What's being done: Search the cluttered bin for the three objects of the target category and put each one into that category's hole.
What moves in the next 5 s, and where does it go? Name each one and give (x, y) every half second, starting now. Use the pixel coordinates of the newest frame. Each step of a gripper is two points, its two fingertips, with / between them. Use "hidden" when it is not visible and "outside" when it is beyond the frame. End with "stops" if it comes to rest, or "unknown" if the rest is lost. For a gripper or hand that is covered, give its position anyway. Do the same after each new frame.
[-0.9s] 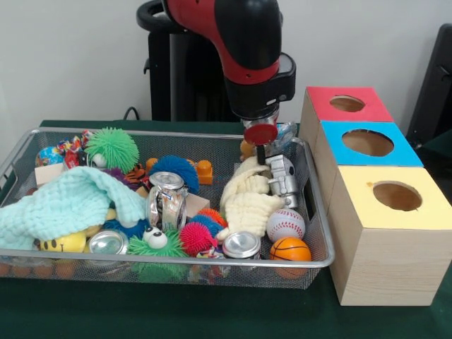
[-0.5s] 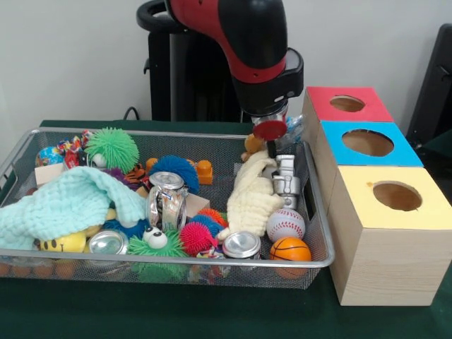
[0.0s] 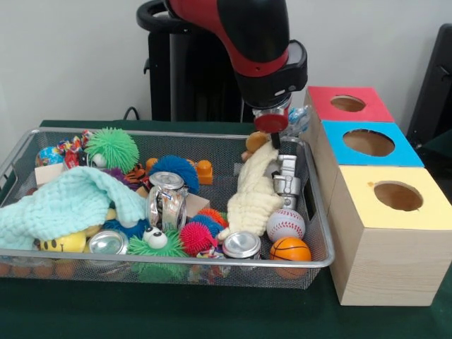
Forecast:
crushed clear plastic bottle: (292, 124) (302, 116) (320, 121) (331, 129) (338, 136) (351, 131) (375, 118) (370, 140) hidden hidden hidden
cream cloth: (254, 194) (257, 189) (263, 189) (267, 190) (269, 192) (275, 190) (285, 184) (261, 194) stops
small brown teddy bear: (258, 148) (252, 157) (221, 182) (213, 180) stops
gripper: (274, 139)/(274, 135) (281, 128)/(281, 124) (294, 127)/(295, 123) (306, 142)/(307, 137) (311, 148)/(312, 143) (319, 146)/(319, 141) (342, 133)/(342, 128) (348, 137)/(347, 119) (344, 136)/(342, 114) (340, 129)/(339, 107) (243, 105)/(238, 84)

